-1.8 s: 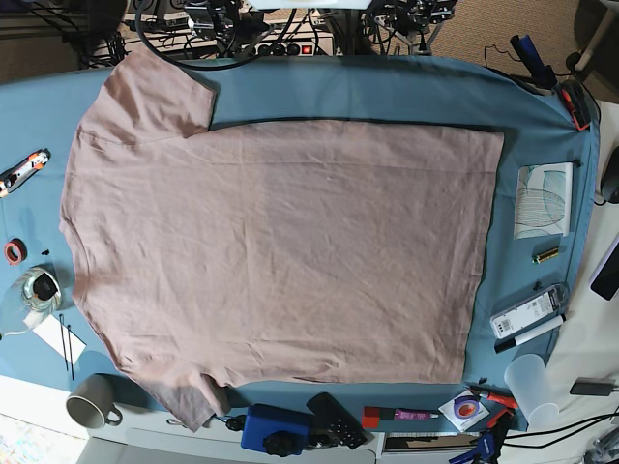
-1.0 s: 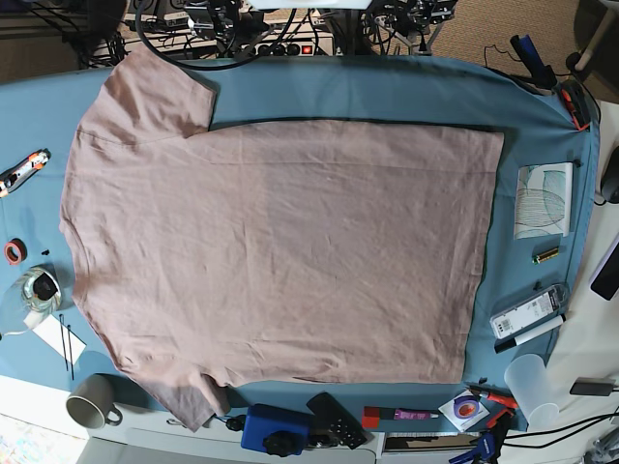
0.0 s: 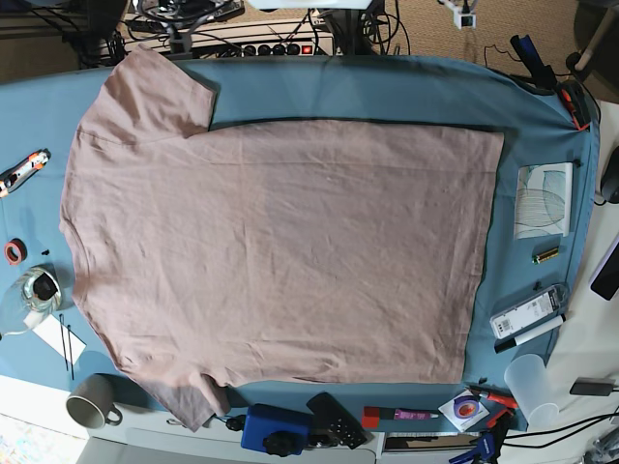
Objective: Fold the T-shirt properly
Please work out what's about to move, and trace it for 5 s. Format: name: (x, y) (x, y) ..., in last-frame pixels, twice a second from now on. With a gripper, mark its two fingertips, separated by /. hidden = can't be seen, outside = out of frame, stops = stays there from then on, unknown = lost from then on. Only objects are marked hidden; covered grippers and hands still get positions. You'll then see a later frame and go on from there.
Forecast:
robot's left gripper: (443, 3)/(442, 4) (460, 4)/(459, 4) (470, 1)/(468, 1) (477, 47)/(476, 47) (496, 95)/(493, 95) (505, 101)/(481, 101) (505, 103)/(481, 103) (505, 104)/(481, 104) (516, 151)/(493, 156) (524, 152)/(505, 160) (482, 150)/(466, 156)
robot's right gripper: (213, 3)/(212, 3) outside outside (107, 43)/(106, 43) (86, 78)/(85, 78) (97, 90)/(76, 91) (113, 96)/(100, 92) (157, 103)/(148, 100) (162, 101)/(153, 98) stops

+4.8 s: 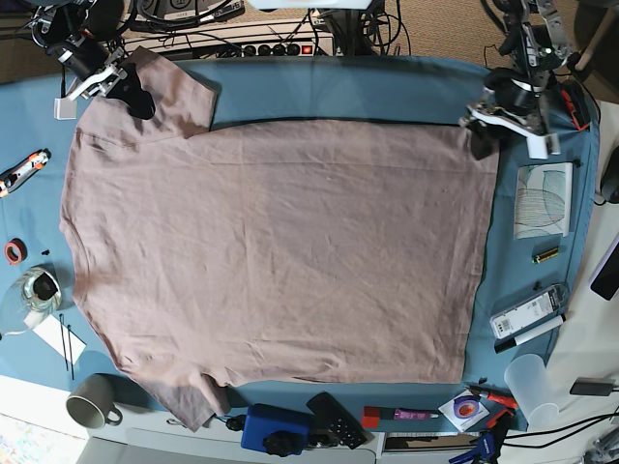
dusty pink T-shirt: (269, 246) (269, 245) (268, 232) (267, 208) (264, 207) (262, 224) (263, 236) (264, 248) (263, 258) (259, 260) (258, 260)
robot's left gripper: (494, 151)/(477, 157) (476, 152)/(475, 152) (489, 140)/(488, 141) (494, 106)/(493, 106) (500, 114)/(499, 114) (507, 141)/(506, 142) (499, 174)/(498, 174) (493, 206)/(492, 206) (488, 237)/(487, 237) (474, 268)/(473, 269) (469, 268)/(459, 268)
robot's right gripper: (164, 99)/(155, 96) (163, 92)/(163, 92) (139, 75)/(138, 75) (114, 52)/(113, 52) (105, 68)/(104, 68) (89, 106)/(88, 106) (108, 152)/(107, 152) (115, 186)/(114, 186) (120, 216)/(119, 216) (116, 224)/(115, 224) (118, 228)/(108, 227)

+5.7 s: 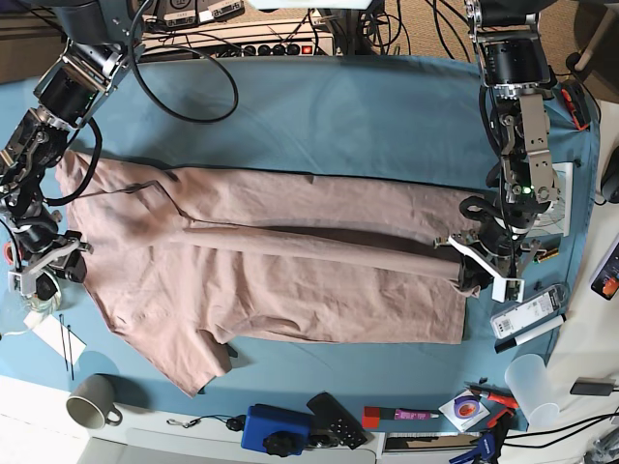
dusty pink T-shirt: (256, 260) (256, 260) (256, 260) (256, 260) (256, 260) (256, 260) (256, 260) (256, 260) (256, 260) (260, 245) (265, 227)
robot's left gripper: (476, 290)/(464, 290) (488, 282)/(447, 279) (497, 248)/(452, 242) (495, 191)/(446, 180) (495, 187)/(446, 176) (496, 196)/(446, 186) (500, 220)/(468, 218) (503, 216)/(474, 220) (477, 216)/(470, 217) (470, 207)/(468, 207) (488, 172)/(486, 172)
robot's right gripper: (89, 271)/(78, 269) (89, 269)/(79, 268) (29, 247)/(20, 242) (54, 214)/(37, 207) (82, 192)/(68, 183) (99, 189)/(88, 180) (100, 188)/(88, 179) (100, 187)/(89, 178) (98, 182)/(93, 178) (95, 179)/(94, 178) (81, 158)/(80, 157)

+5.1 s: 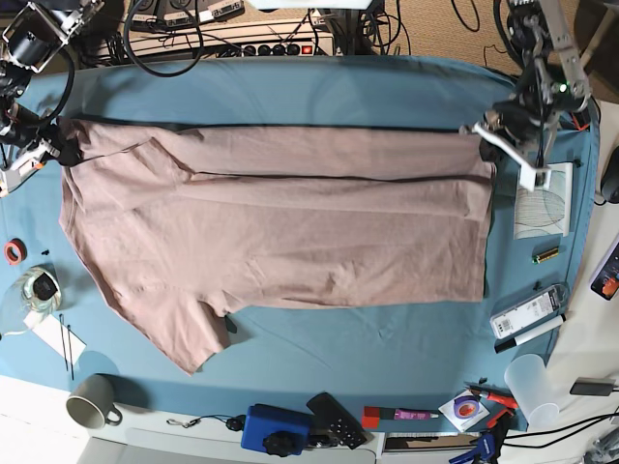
dusty pink T-shirt: (266, 223) (269, 200) (269, 189) (269, 189) (269, 189) (269, 189) (269, 189) (269, 189) (273, 185) stops
robot's left gripper: (489, 162)/(487, 163) (502, 137)/(500, 137) (501, 126)/(499, 127) (511, 127)/(495, 128) (534, 180)/(515, 180) (492, 188)/(473, 185) (486, 193)/(466, 190) stops
robot's right gripper: (81, 153)/(80, 152) (83, 130)/(82, 129) (79, 116)/(77, 115) (73, 124)/(66, 122) (39, 190)/(32, 187) (59, 270)/(47, 270) (115, 277)/(103, 276) (116, 247)/(114, 247) (117, 214)/(115, 214) (112, 193)/(111, 192) (76, 252)/(67, 248)

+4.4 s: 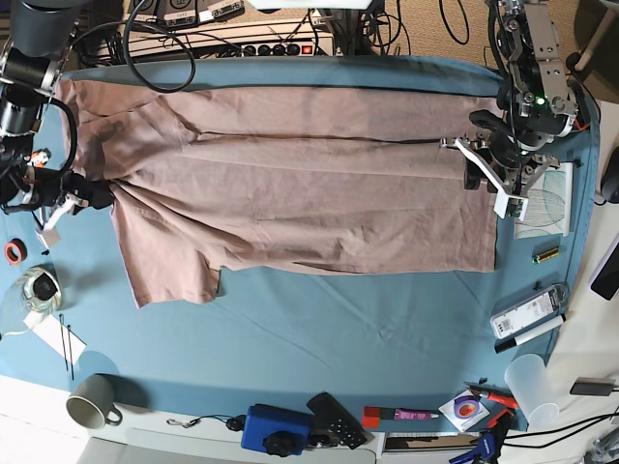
dusty pink T-shirt: (276, 182) (276, 182) (276, 182) (276, 182) (276, 182) (275, 182) (274, 181) (274, 181) (270, 183) (269, 174) (269, 166)
robot's left gripper: (486, 193)/(466, 190) (486, 193)/(466, 190) (487, 198)/(467, 195) (487, 198)/(467, 195) (500, 250)/(471, 246) (492, 266)/(466, 266) (467, 264)/(463, 264) (456, 260)/(455, 260) (449, 262)/(447, 262) (457, 262)/(456, 262) (489, 232)/(488, 232)
robot's right gripper: (115, 189)/(114, 189) (84, 239)/(77, 234) (114, 283)/(102, 279) (153, 266)/(140, 263) (159, 263)/(147, 261) (159, 265)/(147, 262) (154, 262)/(153, 261) (152, 262)/(150, 262) (141, 288)/(140, 288) (113, 274)/(111, 274) (116, 255)/(115, 255)

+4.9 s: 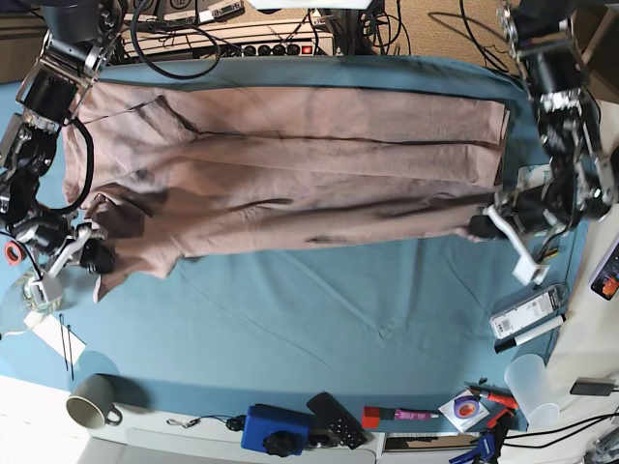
dusty pink T-shirt: (268, 168) (271, 159) (274, 149) (277, 145) (278, 145) (278, 145) (277, 145) (276, 145) (276, 145) (256, 145) (235, 145)
robot's left gripper: (474, 238)/(472, 238) (487, 219)/(486, 219) (487, 199)/(485, 199) (486, 189)/(485, 188) (484, 177)/(483, 177) (505, 169)/(477, 166) (507, 163)/(482, 166) (482, 151)/(473, 152) (472, 153)/(469, 153) (460, 188)/(457, 186) (343, 171)/(340, 168)
robot's right gripper: (114, 260)/(113, 260) (122, 238)/(120, 238) (101, 200)/(99, 200) (98, 147)/(97, 147) (125, 122)/(124, 122) (130, 121)/(119, 123) (130, 122)/(119, 123) (130, 122)/(119, 123) (130, 122)/(119, 123) (130, 122)/(119, 124) (125, 142)/(114, 144)

